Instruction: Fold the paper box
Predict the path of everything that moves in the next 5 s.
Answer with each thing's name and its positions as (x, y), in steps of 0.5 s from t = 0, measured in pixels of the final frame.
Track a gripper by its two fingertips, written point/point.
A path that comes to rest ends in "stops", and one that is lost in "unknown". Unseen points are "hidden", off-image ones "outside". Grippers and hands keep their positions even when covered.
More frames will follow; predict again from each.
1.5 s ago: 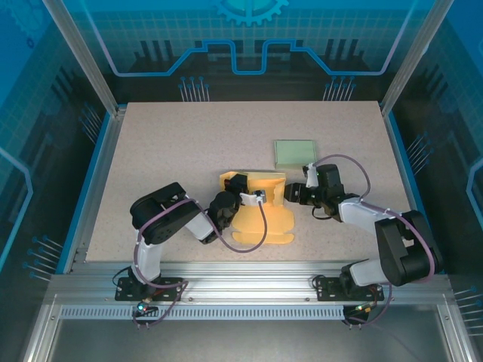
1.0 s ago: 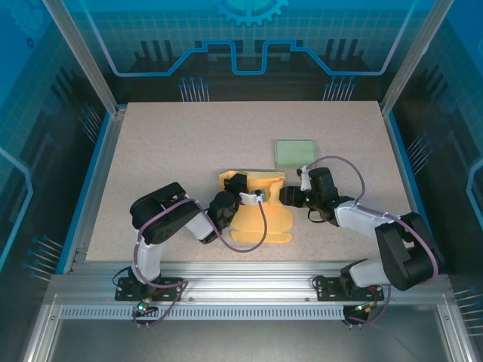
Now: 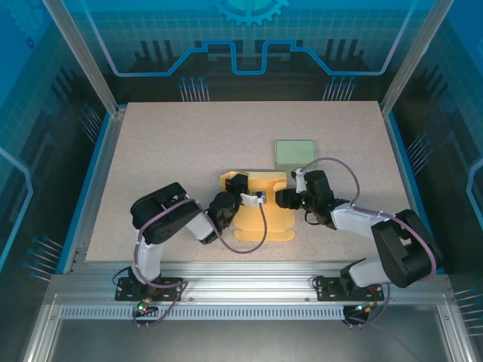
yellow paper box: (259, 204) (261, 203) (262, 202) (264, 201) (266, 202) (269, 205) (278, 214) (284, 222) (284, 220) (283, 218) (280, 210)
robot's left gripper: (246, 174)/(247, 175) (247, 174)/(247, 174) (247, 174)/(247, 174) (246, 167)/(249, 177) (214, 153)/(240, 167) (182, 166)/(213, 176) (182, 178)/(211, 183) (200, 185)/(226, 189) (227, 186)/(247, 193) (236, 185)/(258, 190) (242, 180)/(265, 186)
robot's right gripper: (277, 194)/(291, 192) (279, 191)/(288, 190) (281, 187)/(287, 186) (283, 183)/(285, 183) (283, 181)/(285, 181) (291, 184)/(292, 184) (300, 187)/(302, 187) (309, 201)/(310, 201) (307, 201)/(309, 201) (306, 200)/(308, 200) (303, 193)/(305, 193)

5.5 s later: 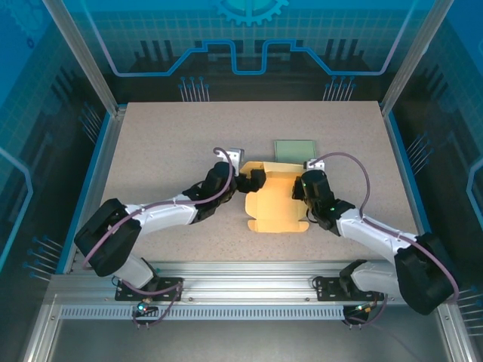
yellow paper box: (278, 196) (285, 191) (291, 188) (294, 187) stops
robot's left gripper: (237, 167)/(261, 170) (229, 175)/(253, 179) (238, 181)/(254, 182) (248, 185)/(262, 188) (256, 185)/(266, 186) (267, 176)/(275, 178) (268, 177)/(279, 182) (274, 163)/(291, 173) (259, 164)/(280, 171) (252, 163)/(273, 167) (261, 180)/(282, 186)
robot's right gripper: (301, 178)/(302, 178) (307, 173)/(309, 173) (312, 168)/(314, 168) (315, 165)/(317, 165) (319, 166)/(320, 166) stops

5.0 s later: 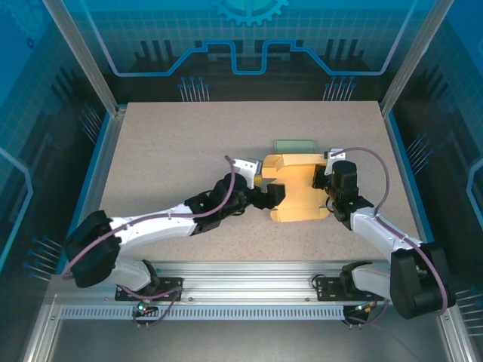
robot's left gripper: (261, 180)/(283, 186) (262, 169)/(286, 175) (259, 173)/(283, 177) (262, 172)/(286, 176) (269, 169)/(292, 173) (276, 172)/(298, 175) (273, 176)/(294, 179) (259, 185)/(277, 192) (220, 161)/(239, 163) (237, 148)/(255, 152) (248, 162)/(266, 168)

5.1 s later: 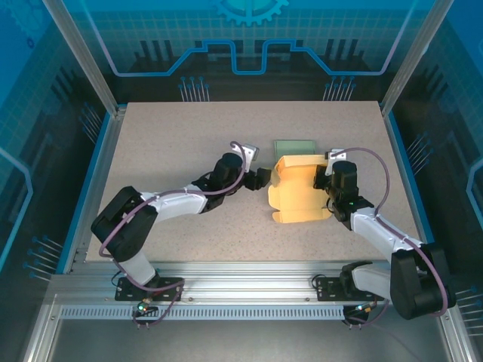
yellow paper box: (300, 188) (301, 188) (300, 187) (300, 185) (294, 188) (276, 202) (258, 209) (243, 204) (239, 205) (241, 210) (245, 215)
robot's left gripper: (251, 163)/(268, 170) (262, 169)/(278, 180) (266, 168)/(279, 180) (279, 158)/(287, 167) (279, 153)/(283, 155) (253, 155)/(257, 157) (237, 180)/(239, 181) (225, 179)/(227, 180) (218, 179)/(225, 182) (213, 181)/(227, 184) (205, 183)/(223, 186)
robot's right gripper: (321, 166)/(323, 166) (321, 166)/(323, 166) (321, 166)/(323, 166) (322, 166)/(323, 166) (321, 167)/(322, 167) (296, 175)/(298, 175) (283, 196)/(284, 196) (266, 195)/(268, 194) (262, 196)/(263, 196) (261, 197)/(263, 197) (259, 198)/(262, 197)

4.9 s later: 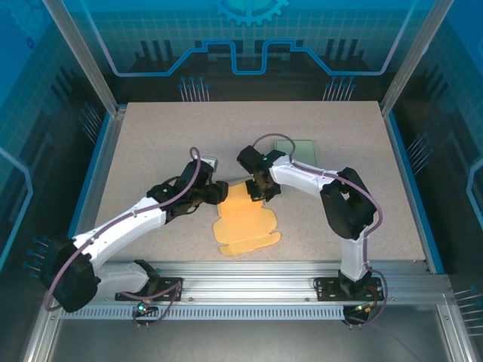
yellow paper box: (244, 216) (245, 207) (248, 207) (248, 207) (248, 206) (251, 205) (262, 209) (267, 210) (265, 205) (262, 200) (262, 199)
robot's left gripper: (206, 184)/(223, 187) (204, 182)/(220, 184) (210, 182)/(226, 187) (210, 185)/(226, 195) (213, 187)/(225, 195) (214, 179)/(228, 188) (199, 163)/(224, 172) (191, 170)/(216, 174) (194, 171)/(219, 175) (194, 173)/(218, 177) (196, 183)/(216, 185)
robot's right gripper: (258, 198)/(262, 197) (258, 189)/(260, 189) (258, 194)/(267, 189) (258, 197)/(273, 190) (253, 186)/(261, 182) (256, 176)/(257, 175) (271, 182)/(272, 182) (276, 191)/(277, 190) (273, 189)/(276, 186) (263, 188)/(275, 174) (261, 172)/(282, 156)

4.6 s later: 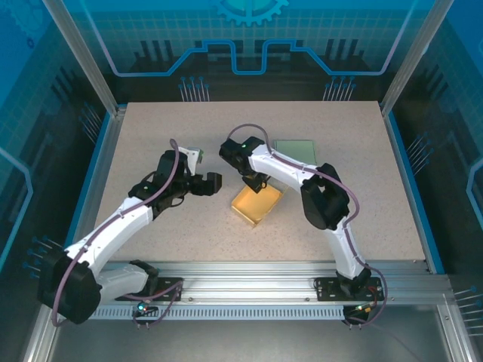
yellow paper box: (262, 199) (262, 199) (262, 199) (262, 197) (262, 195) (259, 191) (258, 190) (260, 190) (260, 189) (259, 187) (261, 192)
robot's left gripper: (194, 174)/(218, 178) (198, 187)/(216, 189) (211, 188)/(226, 190) (218, 194)/(231, 196) (228, 215)/(241, 218) (232, 210)/(246, 214) (201, 193)/(217, 193) (213, 195)/(227, 195) (229, 209)/(242, 210) (222, 200)/(238, 207) (204, 185)/(222, 194)
robot's right gripper: (262, 184)/(274, 170) (270, 173)/(298, 156) (307, 212)/(325, 213) (286, 211)/(294, 213) (269, 182)/(275, 184) (298, 180)/(309, 182) (301, 211)/(322, 218) (275, 221)/(296, 224) (265, 209)/(284, 210) (275, 198)/(296, 199) (287, 198)/(305, 196)

